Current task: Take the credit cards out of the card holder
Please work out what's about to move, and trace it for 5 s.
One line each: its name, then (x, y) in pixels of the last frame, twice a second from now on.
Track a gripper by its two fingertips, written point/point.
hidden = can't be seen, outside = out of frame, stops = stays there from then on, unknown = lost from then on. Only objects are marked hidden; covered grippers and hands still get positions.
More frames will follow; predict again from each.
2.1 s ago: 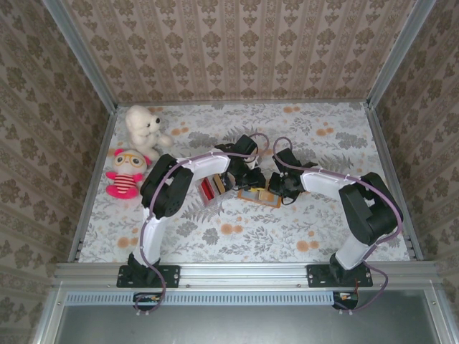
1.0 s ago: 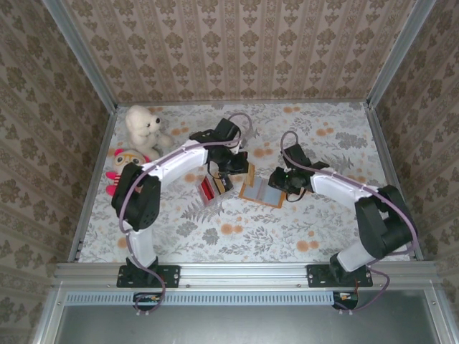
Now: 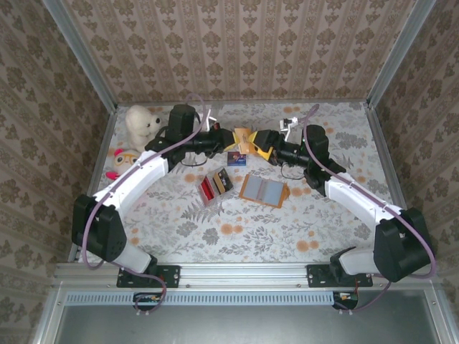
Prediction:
gold credit card: (245, 140) (245, 139) (247, 148) (224, 171) hidden hidden hidden hidden hidden (207, 174) (207, 174)
clear plastic card box: (215, 186) (215, 186) (215, 186) (215, 186) (213, 184) (211, 182) (209, 180) (207, 176) stops
robot's left gripper: (238, 141)/(238, 141) (237, 140)/(237, 140) (213, 153)/(225, 145) (174, 169)/(196, 158) (157, 170)/(179, 159) (157, 172)/(179, 160) (158, 173)/(179, 161) (158, 174)/(179, 161) (161, 174)/(181, 162) (180, 176)/(201, 168) (216, 176)/(236, 174)
robot's right gripper: (249, 139)/(254, 147) (247, 142)/(248, 144) (251, 152)/(251, 152) (228, 173)/(228, 173) (218, 180)/(218, 180) (216, 183)/(216, 183) (208, 175)/(209, 175) (209, 173)/(210, 173) (208, 171)/(217, 169) (251, 184)/(265, 187) (265, 189)/(276, 194)

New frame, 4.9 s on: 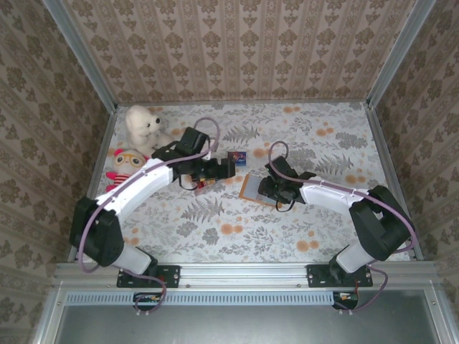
robot's left gripper: (211, 175)/(232, 173) (233, 178)/(248, 177) (240, 186)/(249, 186) (245, 192)/(248, 191) (247, 192)/(253, 191) (253, 192)/(256, 192) (254, 192)/(255, 192) (255, 192)/(255, 192) (256, 191)/(256, 191) (247, 183)/(250, 182) (242, 187)/(249, 186)

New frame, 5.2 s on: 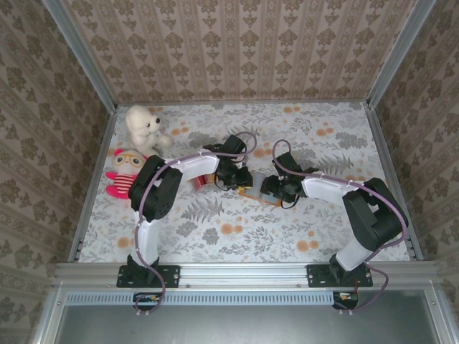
robot's left gripper: (246, 188)/(250, 187) (245, 189)/(251, 188) (245, 190)/(252, 189) (247, 190)/(253, 190) (251, 192)/(257, 191) (257, 192)/(264, 191) (269, 190)/(277, 189) (270, 193)/(278, 192) (253, 193)/(264, 193) (241, 182)/(249, 181) (239, 174)/(246, 174)
robot's right gripper: (266, 190)/(279, 196) (266, 190)/(279, 195) (266, 190)/(279, 196) (268, 191)/(278, 195) (271, 193)/(278, 196) (272, 193)/(279, 197) (287, 179)/(298, 186) (291, 184)/(303, 192) (279, 188)/(287, 193) (265, 184)/(270, 187) (256, 191)/(259, 193)

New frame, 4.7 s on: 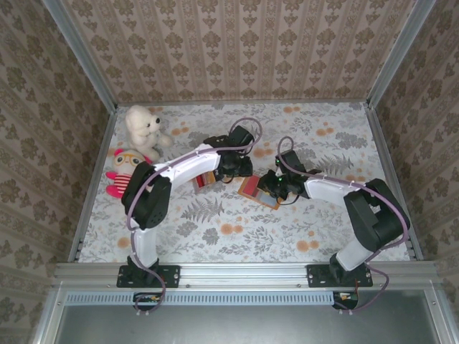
orange card holder: (262, 191) (265, 192) (271, 194) (274, 195) (274, 195) (274, 196) (271, 196) stops
red credit card: (253, 186) (255, 188) (260, 191) (264, 193) stops
robot's left gripper: (241, 174)/(248, 174) (239, 174)/(246, 174) (244, 178)/(251, 178) (253, 187)/(256, 187) (254, 192)/(256, 192) stops
robot's right gripper: (258, 187)/(262, 190) (257, 194)/(261, 197) (268, 197)/(274, 199) (267, 187)/(270, 189) (270, 190)/(272, 191) (270, 191)/(272, 193) (270, 192)/(270, 192) (268, 193)/(268, 193) (271, 193)/(272, 193) stops

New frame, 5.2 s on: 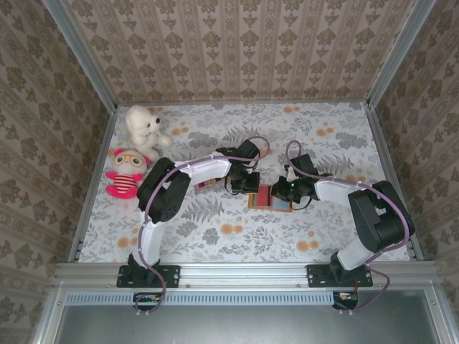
red credit card: (264, 196) (263, 195) (268, 191) (275, 180) (259, 164) (246, 160) (235, 159) (226, 158) (218, 157) (211, 161) (205, 168)
robot's left gripper: (253, 193)/(254, 193) (253, 193)/(254, 193) (253, 193)/(254, 193) (251, 184)/(259, 183) (233, 168)/(248, 163) (243, 161)/(250, 156) (239, 159)/(239, 159) (228, 162)/(228, 162) (219, 159)/(220, 158) (186, 175)/(199, 163) (164, 195)/(181, 179)
robot's right gripper: (272, 194)/(272, 194) (268, 195)/(270, 196) (276, 191)/(276, 191) (283, 179)/(283, 179) (267, 163)/(267, 163) (255, 154)/(255, 154) (253, 153)/(256, 162) (245, 162)/(252, 171) (224, 162)/(225, 164) (211, 169)/(211, 169) (205, 180)/(205, 180)

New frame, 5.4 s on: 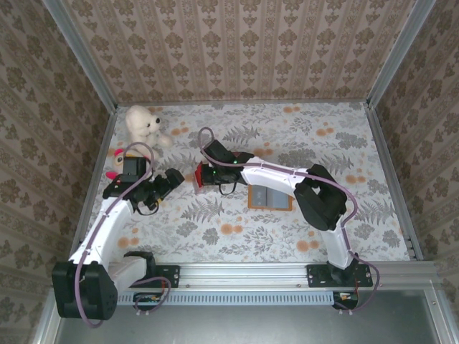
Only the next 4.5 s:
robot's left gripper: (163, 197)/(180, 181) (163, 197)/(181, 181) (168, 196)/(185, 182) (197, 183)/(216, 178) (226, 184)/(243, 181) (236, 185)/(246, 183) (243, 190)/(251, 188) (251, 197)/(257, 195) (253, 198)/(260, 196) (256, 199)/(262, 196)
robot's right gripper: (205, 178)/(205, 178) (202, 180)/(207, 179) (211, 174)/(221, 173) (260, 185)/(277, 187) (259, 192)/(271, 194) (262, 197)/(271, 198) (267, 197)/(271, 198) (267, 197)/(270, 198) (266, 197)/(268, 198) (266, 194)/(270, 196)

